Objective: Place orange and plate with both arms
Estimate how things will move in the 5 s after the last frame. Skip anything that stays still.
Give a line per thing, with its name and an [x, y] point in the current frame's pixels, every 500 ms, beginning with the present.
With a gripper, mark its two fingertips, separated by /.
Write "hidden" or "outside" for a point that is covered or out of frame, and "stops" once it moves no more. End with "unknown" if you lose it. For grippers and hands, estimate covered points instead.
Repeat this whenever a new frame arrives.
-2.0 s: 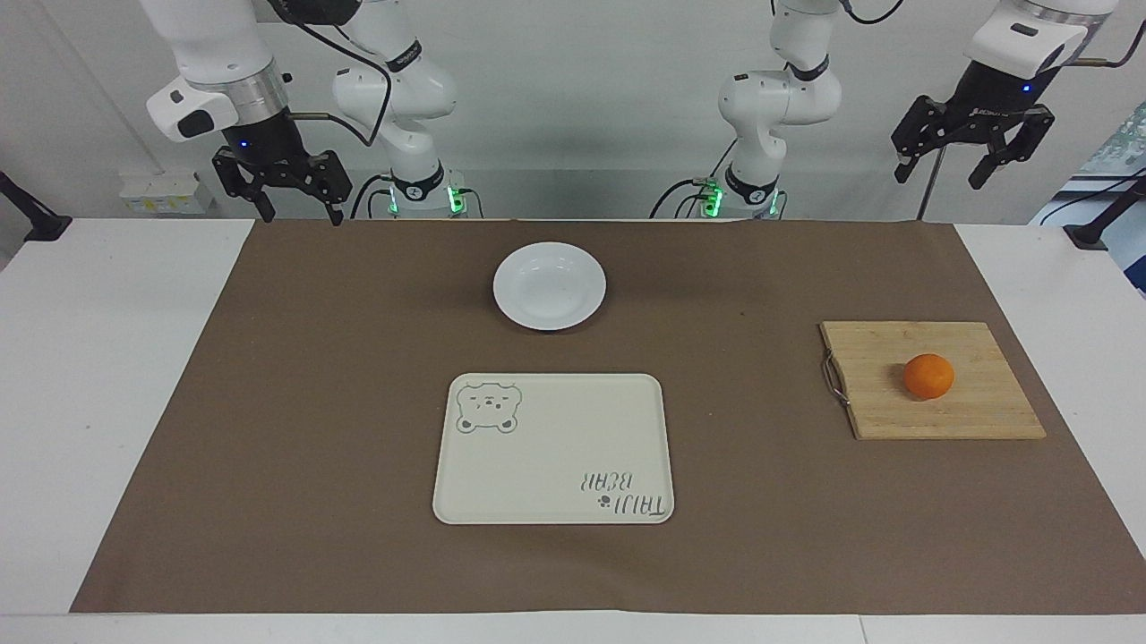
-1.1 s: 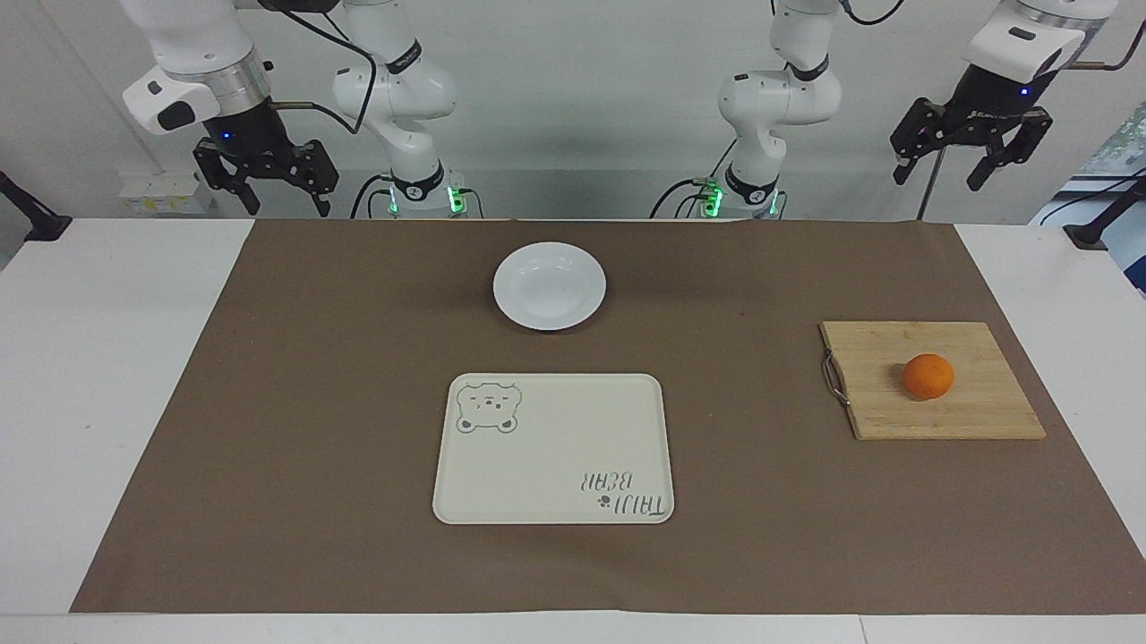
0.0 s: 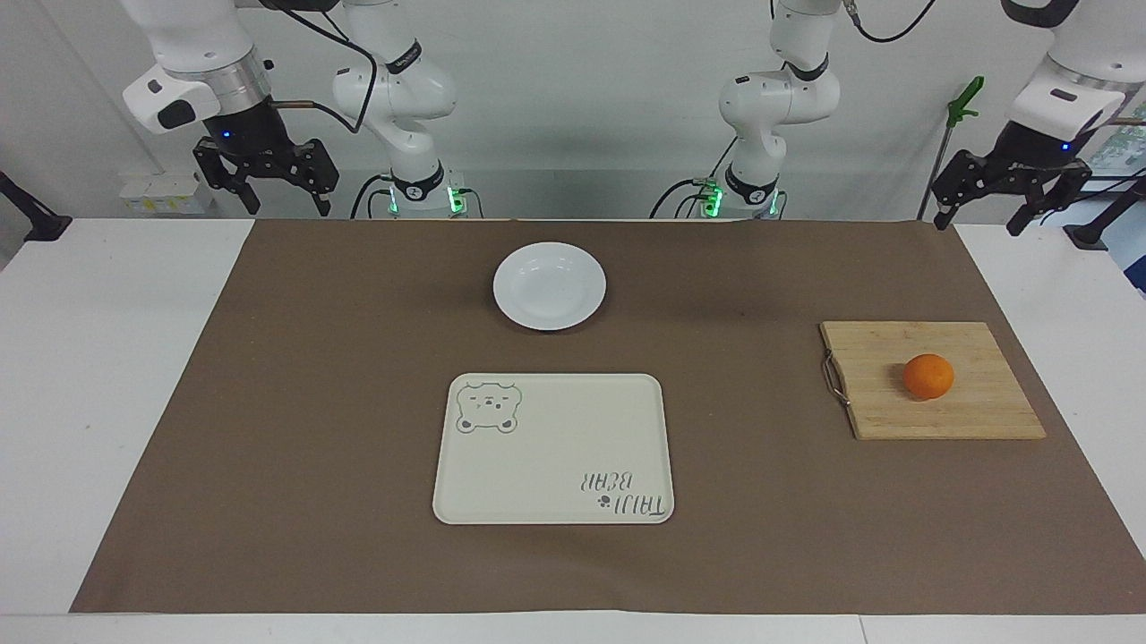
orange: [928, 376] [928, 376] [928, 376] [928, 376] [913, 369] [834, 340] [694, 306] [596, 281] [552, 272] stops
robot's left gripper: [946, 225]/[1014, 230] [956, 315]/[1018, 321] [927, 369]/[983, 375] [908, 375]/[959, 382] [906, 374]/[949, 382] [818, 337]/[858, 355] [677, 305]/[715, 320] [562, 274]/[596, 289] [527, 267]/[558, 282] [546, 264]/[590, 282] [677, 250]/[730, 267]

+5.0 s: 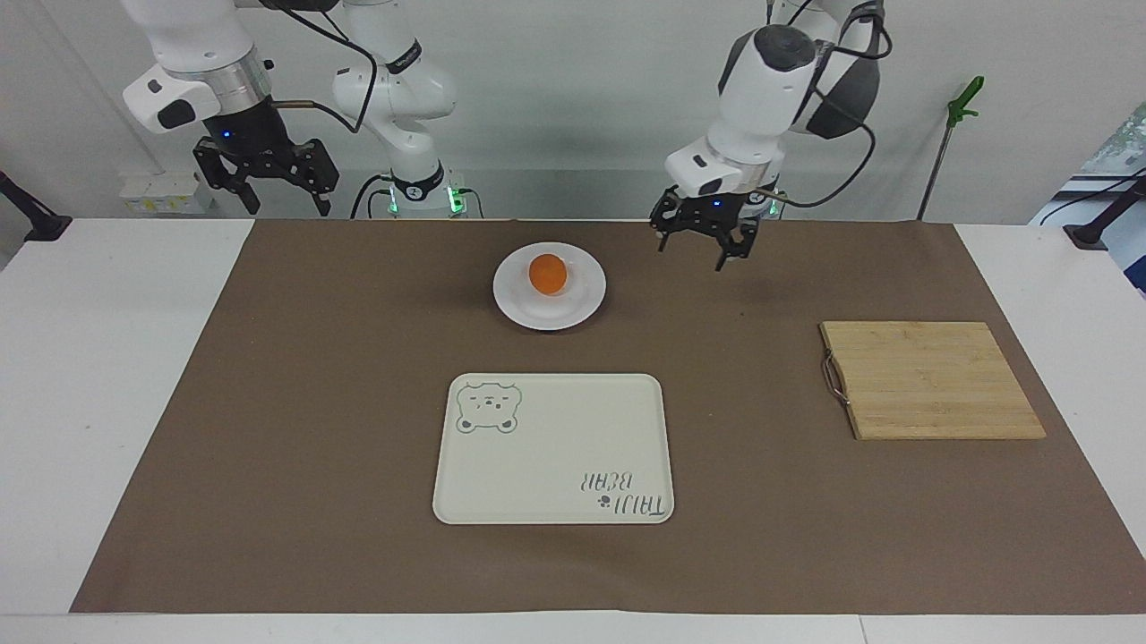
robot's left gripper: [664, 250]/[716, 267] [784, 235]/[847, 247] [853, 205]/[920, 218] [874, 203]/[944, 215] [884, 205]/[954, 216] stops
robot's right gripper: [258, 208]/[323, 210] [259, 210]/[325, 212] [329, 270]/[385, 266] [417, 315]/[466, 306] [464, 314]/[502, 303] [480, 305]/[512, 294] [482, 300]/[511, 289] [489, 292]/[515, 283] [489, 288]/[515, 280] [492, 284]/[517, 276] [504, 281]/[525, 274]

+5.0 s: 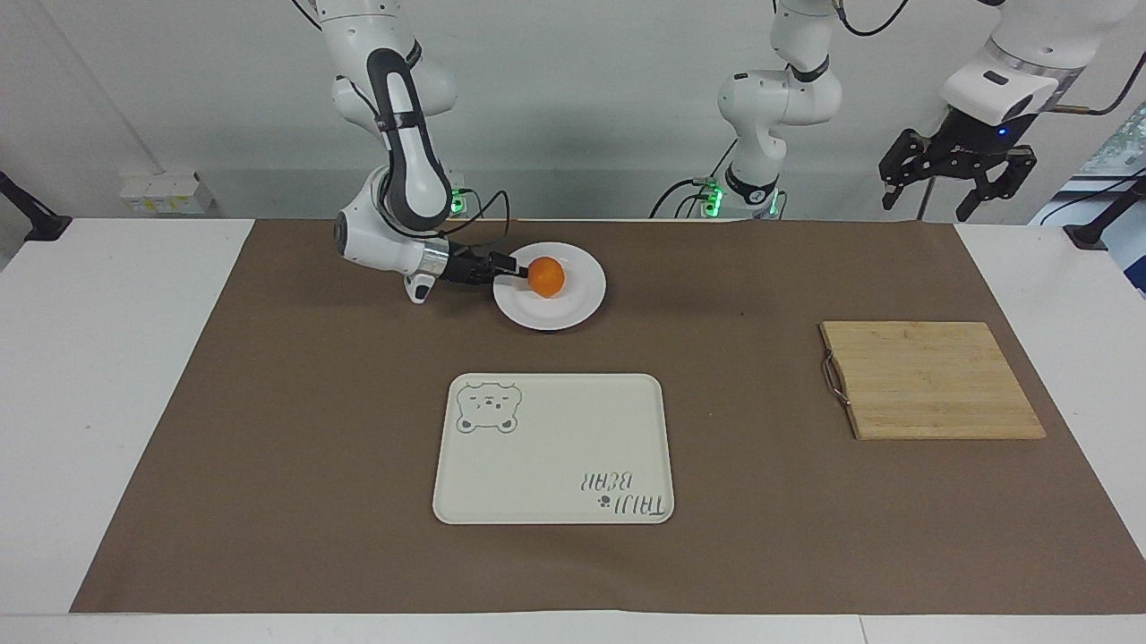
orange: [544, 276] [553, 276] [560, 275] [558, 263] [566, 261] [544, 263] [549, 281] [545, 309] [549, 340] [544, 384] [558, 413]
white plate: [550, 286] [556, 286] [557, 286] [553, 286] [553, 283] [552, 287] [549, 310] [548, 340] [546, 375] [542, 422] [553, 451]
robot's right gripper: [504, 281]/[525, 274] [513, 279]/[520, 277] [515, 279]/[517, 278] [511, 282]/[513, 281] [510, 278]/[511, 277] [509, 281]/[510, 279] [504, 299]/[505, 298] [502, 326]/[503, 325] [498, 354]/[500, 353] [494, 399]/[495, 398] [502, 428]/[503, 428]

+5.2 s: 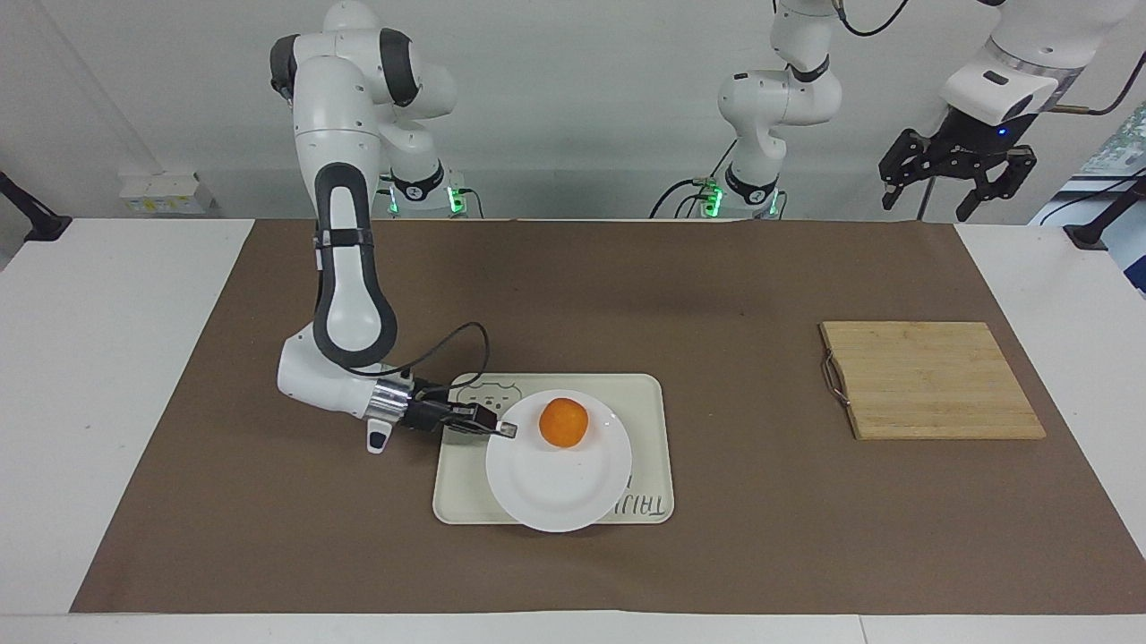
robot's right gripper: [513, 432]/[515, 432] [524, 432]/[525, 432] [519, 424]/[520, 423] [518, 421]/[519, 421] [507, 418]/[519, 414] [452, 415]/[491, 403] [397, 405]/[446, 397] [374, 372]/[427, 370] [358, 322]/[414, 324] [313, 265]/[372, 268] [261, 210]/[319, 217]

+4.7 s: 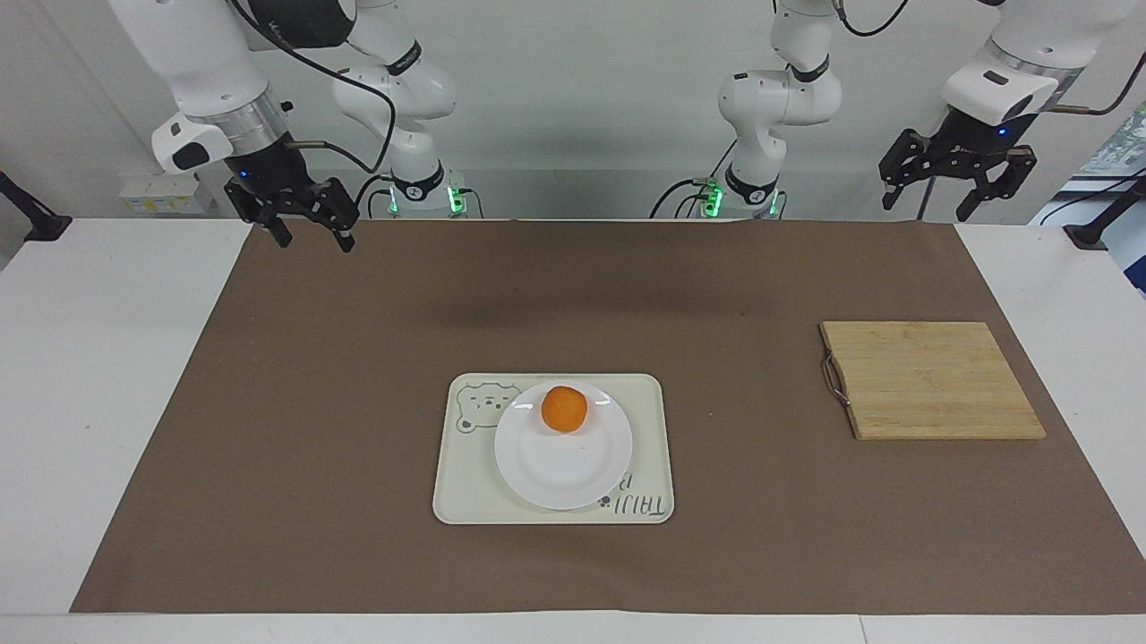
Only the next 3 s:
robot's right gripper: [291, 243]/[349, 248] [246, 184]/[305, 193] [224, 175]/[283, 183] [248, 187]/[312, 192] [250, 188]/[314, 192] [244, 185]/[308, 190] [240, 189]/[304, 194]

